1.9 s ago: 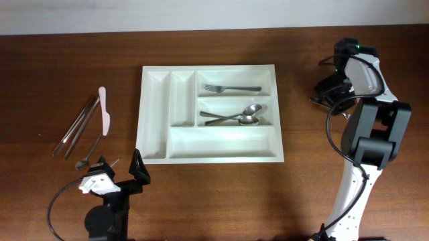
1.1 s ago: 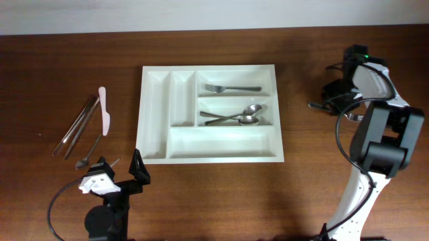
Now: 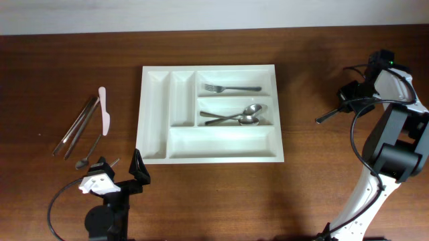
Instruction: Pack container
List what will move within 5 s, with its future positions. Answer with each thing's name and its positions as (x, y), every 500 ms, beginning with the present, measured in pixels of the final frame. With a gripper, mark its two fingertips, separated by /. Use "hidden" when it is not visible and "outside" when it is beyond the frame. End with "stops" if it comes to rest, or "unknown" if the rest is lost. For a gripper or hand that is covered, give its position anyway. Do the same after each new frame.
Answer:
metal fork: (340, 109) (343, 90) (315, 75) (264, 69) (244, 75) (234, 82) (231, 87) stops
robot's left gripper: (104, 157)/(137, 150) (104, 157)/(136, 150) (104, 157)/(137, 150) (104, 157)/(137, 150) (104, 157)/(137, 150) (104, 157)/(137, 150) (104, 157)/(137, 150) (104, 157)/(137, 150) (104, 157)/(136, 150) (94, 151)/(130, 144) (75, 122)/(118, 113)
robot's right gripper: (339, 110)/(340, 110) (342, 100)/(342, 100) (314, 68)/(314, 68) (259, 71)/(259, 71) (236, 73)/(236, 74) (240, 73)/(241, 77) (250, 54)/(263, 75) (340, 63)/(367, 79) (351, 67)/(379, 83) stops

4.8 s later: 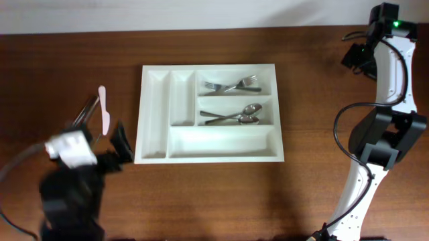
small metal spoon: (88, 151) (88, 151) (88, 151) (88, 151) (88, 151) (88, 151) (90, 145) (88, 141) (81, 106) (167, 111) (144, 96)
robot's left gripper: (78, 130)/(119, 122) (93, 125)/(132, 118) (92, 143)/(125, 129) (78, 157)/(101, 131) (86, 182)/(97, 151) (79, 169)/(88, 146) (88, 161)/(88, 161) (88, 156)/(89, 155) (72, 123)/(72, 123) (151, 125)/(152, 125) (140, 112)/(140, 112)

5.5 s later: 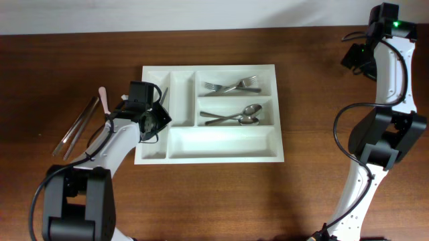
small metal spoon: hidden (99, 174) (99, 174) (99, 174) (99, 174) (99, 174) (99, 174) (99, 174) (99, 174) (102, 172) (106, 168)
robot's left gripper: (162, 120)/(162, 120) (146, 105)/(170, 89) (71, 132)/(99, 110) (89, 165)/(113, 141) (73, 188)/(93, 159) (87, 179)/(108, 157) (73, 201)/(85, 171) (72, 205)/(83, 177) (75, 192)/(83, 170) (87, 187)/(93, 173) (90, 180)/(90, 180)

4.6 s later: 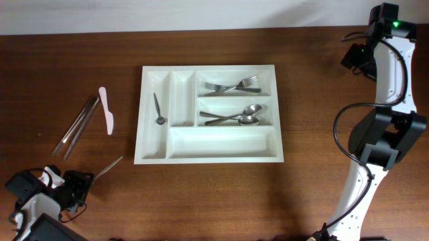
small metal spoon: (103, 172) (107, 167) (104, 157) (91, 135) (113, 100) (129, 106) (150, 108) (152, 108) stops
robot's left gripper: (88, 186)/(92, 175) (90, 180)/(90, 180) (87, 170)/(87, 170) (71, 149)/(71, 149) (93, 110)/(93, 110) (117, 112)/(117, 112) (137, 109)/(137, 109) (138, 113)/(151, 101) (90, 92)/(110, 78) (57, 117)/(87, 105) (68, 118)/(99, 115)

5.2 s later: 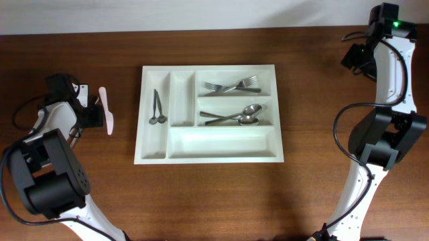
metal tongs: (76, 128) (88, 131) (88, 126) (103, 89) hidden (218, 135) (217, 141) stops
robot's left gripper: (73, 120)/(99, 117) (87, 126)/(94, 124) (92, 121)/(93, 121) (117, 76)/(119, 77) (219, 106)/(220, 108) (223, 133)/(223, 135) (226, 125)/(227, 140) (173, 67)/(191, 77) (96, 81)/(125, 72) (103, 110)/(121, 101) (107, 113)/(120, 107)

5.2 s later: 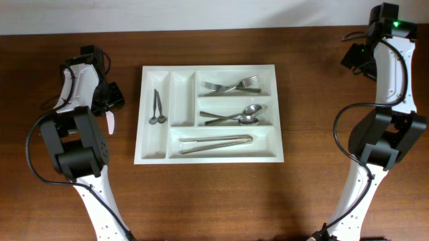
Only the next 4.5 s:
pale pink plastic knife: (108, 111) (105, 111) (104, 112) (100, 101) (129, 91) (171, 91) (185, 97) (183, 101) stops
robot's left gripper: (107, 114)/(120, 107) (99, 111)/(107, 106) (103, 109)/(104, 108) (100, 100)/(102, 99) (126, 83)/(128, 83) (177, 83)/(179, 82) (186, 92)/(188, 91) (169, 91)/(187, 89) (92, 65)/(115, 56) (71, 75)/(102, 60)

